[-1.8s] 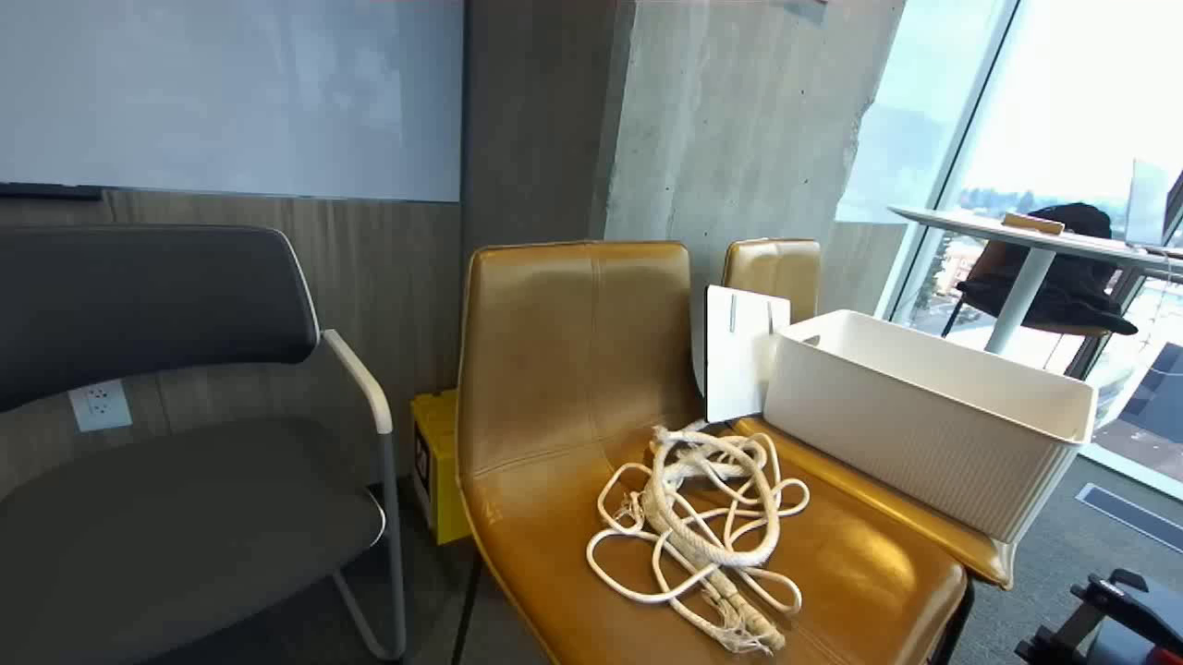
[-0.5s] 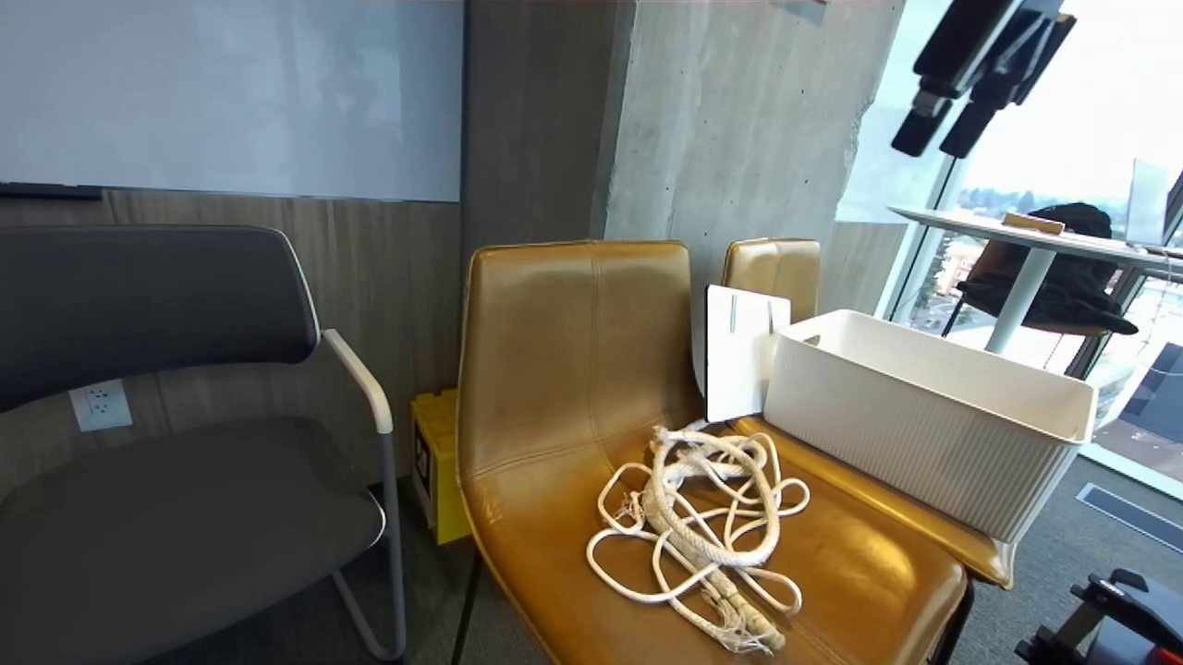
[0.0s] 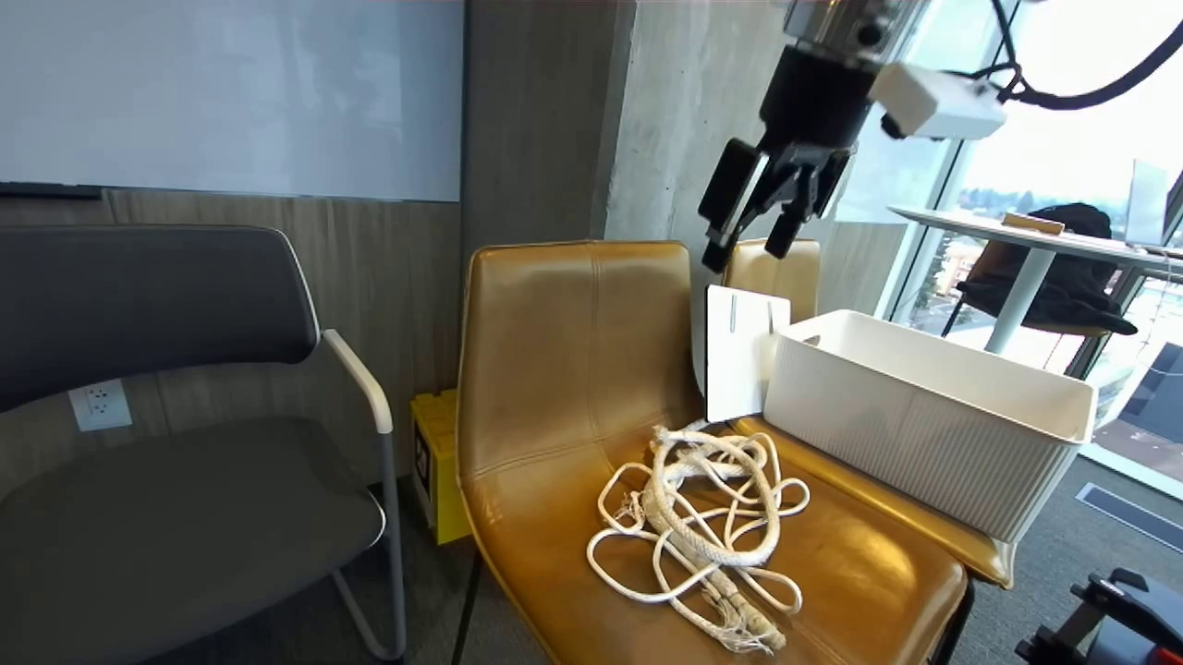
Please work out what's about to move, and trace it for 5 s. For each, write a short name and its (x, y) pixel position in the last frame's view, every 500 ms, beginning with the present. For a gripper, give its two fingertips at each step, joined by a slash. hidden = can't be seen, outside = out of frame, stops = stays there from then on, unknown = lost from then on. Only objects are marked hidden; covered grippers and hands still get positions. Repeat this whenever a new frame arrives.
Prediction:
bundle of white ropes: (702, 532) (702, 532) (702, 532) (701, 532) (698, 531) (690, 508) (664, 401) (734, 248) (843, 139) (898, 139) (954, 140)
gripper: (770, 256)/(714, 271) (745, 379)/(688, 404) (709, 449)/(653, 475) (699, 500)/(644, 523) (682, 518)/(658, 528) (665, 492)/(657, 495) (675, 335)/(666, 338) (744, 137)/(735, 139) (880, 19)/(870, 20) (972, 12)/(962, 14) (1012, 35)/(1002, 37)

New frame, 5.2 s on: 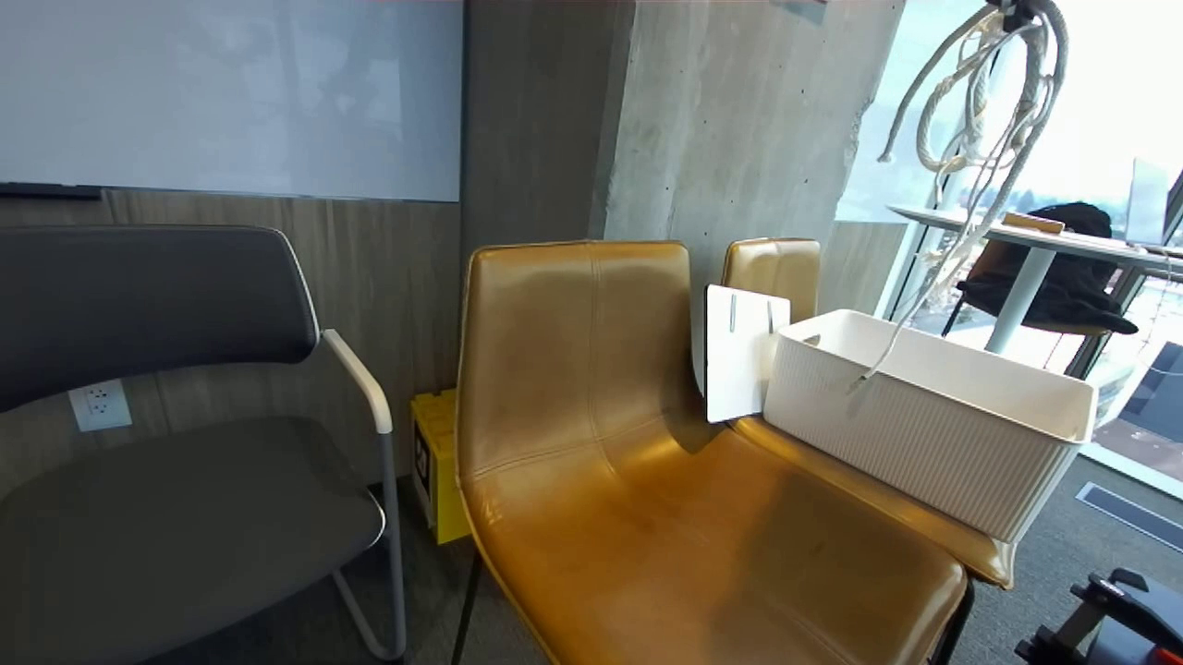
bundle of white ropes: (976, 140) (979, 142) (983, 144) (995, 133) (1007, 120) (992, 117) (942, 139) (918, 178) (924, 201) (922, 239) (921, 266)
gripper: (1019, 32)/(1010, 35) (1017, 47)/(1007, 50) (1027, 37)/(1017, 40) (1036, 23)/(1026, 26) (1049, 13)/(1040, 16) (1034, 10)/(1025, 13) (980, 35)/(972, 36) (950, 83)/(943, 84) (965, 105)/(959, 106) (950, 157)/(946, 158) (934, 202)/(931, 203)

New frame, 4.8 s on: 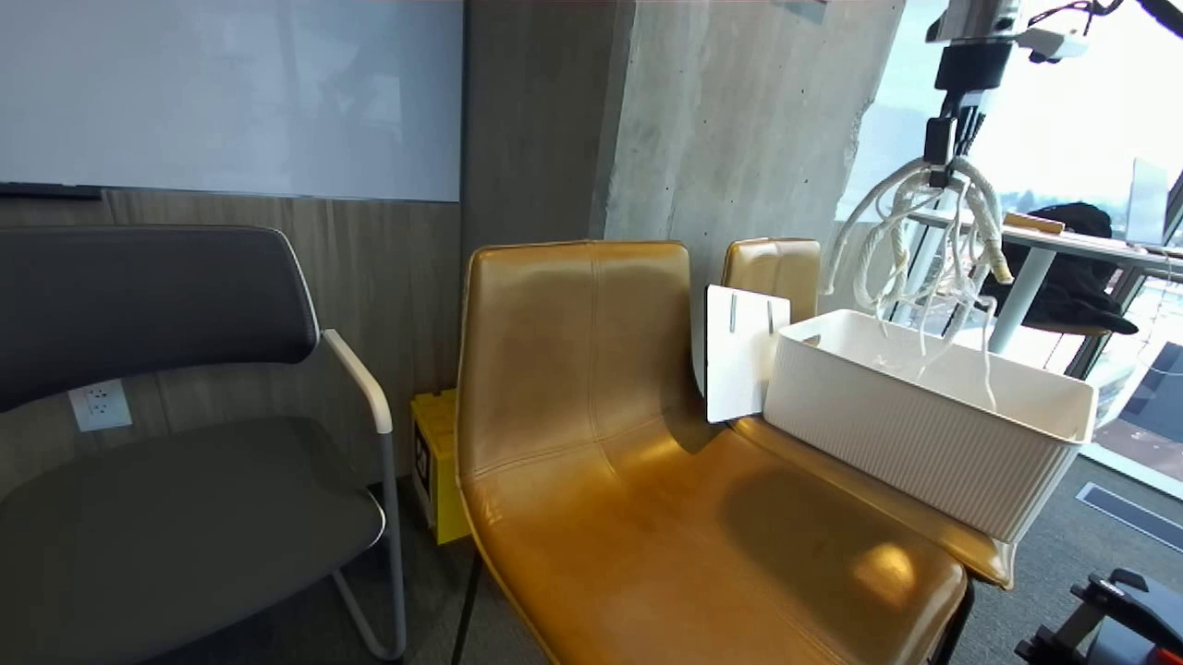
bundle of white ropes: (922, 262) (918, 272) (964, 280) (990, 276) hidden hidden hidden hidden hidden hidden hidden
gripper: (942, 187)/(938, 189) (935, 205)/(932, 206) (974, 211)/(971, 213) (1001, 209)/(999, 211) (993, 195)/(981, 203) (999, 159)/(961, 172) (1032, 129)/(983, 143) (1037, 114)/(965, 135) (1063, 126)/(975, 156) (1040, 165)/(955, 194) (1037, 169)/(953, 199)

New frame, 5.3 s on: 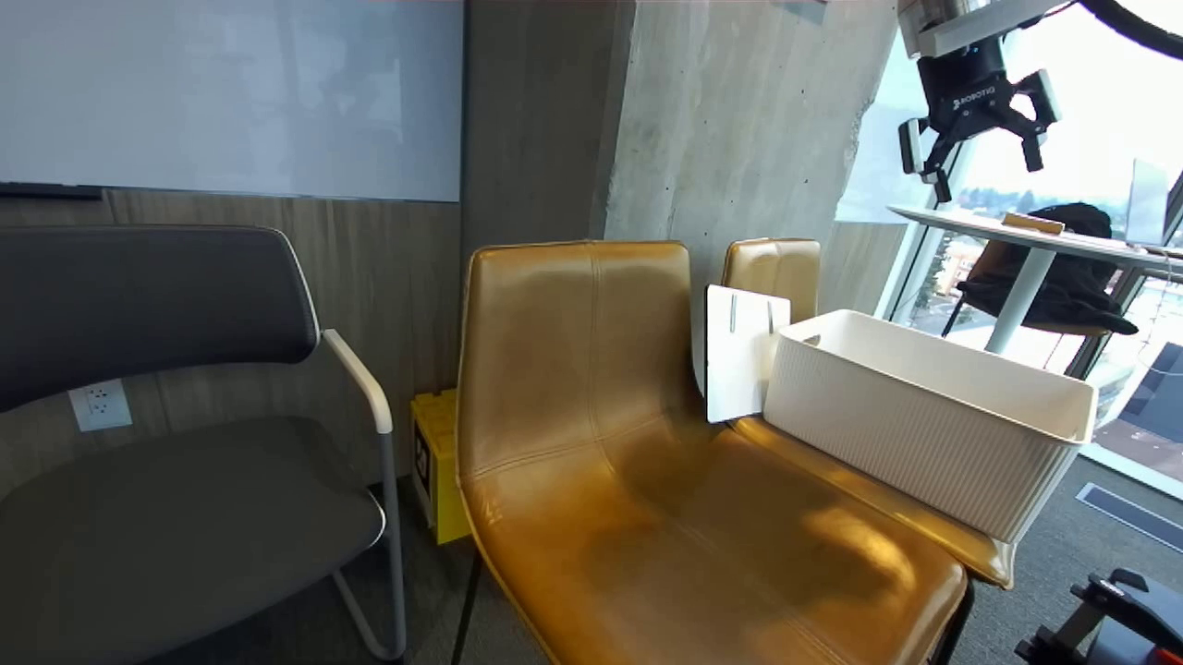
gripper: (1034, 171)/(951, 201) (985, 222)/(910, 239) (998, 291)/(928, 301) (979, 343)/(913, 352) (981, 377)/(919, 386) (966, 374)/(905, 378) (986, 378)/(921, 389) (1116, 330)/(1050, 369) outside/(1137, 309) outside/(1181, 311) outside/(1171, 293)

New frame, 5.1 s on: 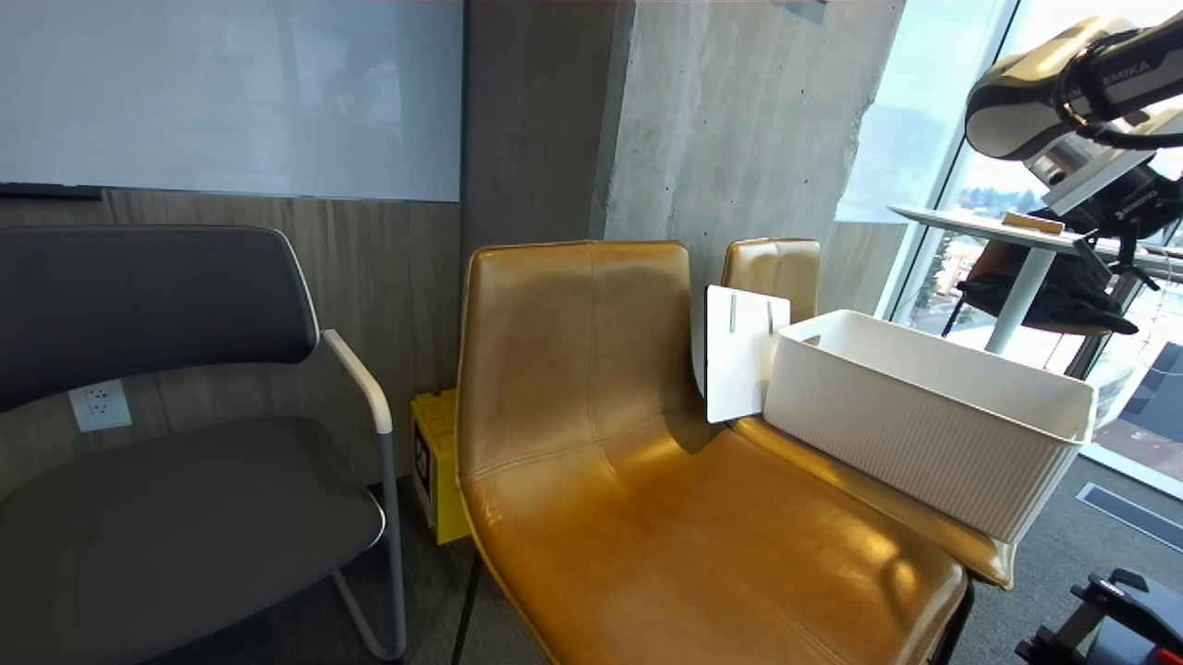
bundle of white ropes: hidden hidden hidden hidden hidden hidden hidden hidden (915, 401) (907, 345) (861, 284)
gripper: outside/(1164, 283) (1091, 256)/(1005, 278) (996, 304)/(925, 302) (989, 373)/(919, 368) (960, 400)/(893, 392) (942, 429)/(881, 422) (925, 443)/(882, 439) (918, 436)/(906, 436) (938, 386)/(929, 386) (939, 306)/(929, 307) (899, 204)/(888, 205)

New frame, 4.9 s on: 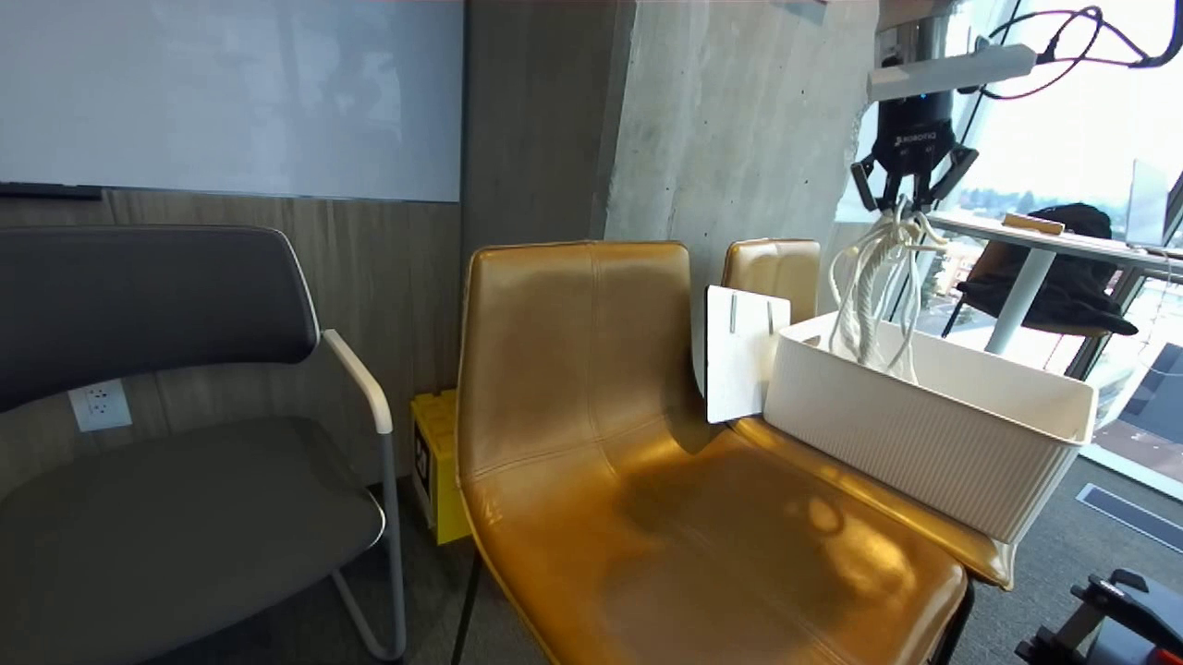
bundle of white ropes: (880, 305) (809, 231) (717, 212) (712, 250) (749, 296) (817, 329) (819, 364) (794, 450) (769, 536) stops
gripper: (913, 234)/(902, 235) (851, 127)/(838, 128) (780, 49)/(760, 51) (755, 80)/(730, 83) (816, 135)/(800, 138) (877, 199)/(863, 202) (875, 243)/(862, 245) (860, 244)/(829, 248) (887, 222)/(801, 231) (900, 242)/(808, 241) (907, 249)/(815, 249)

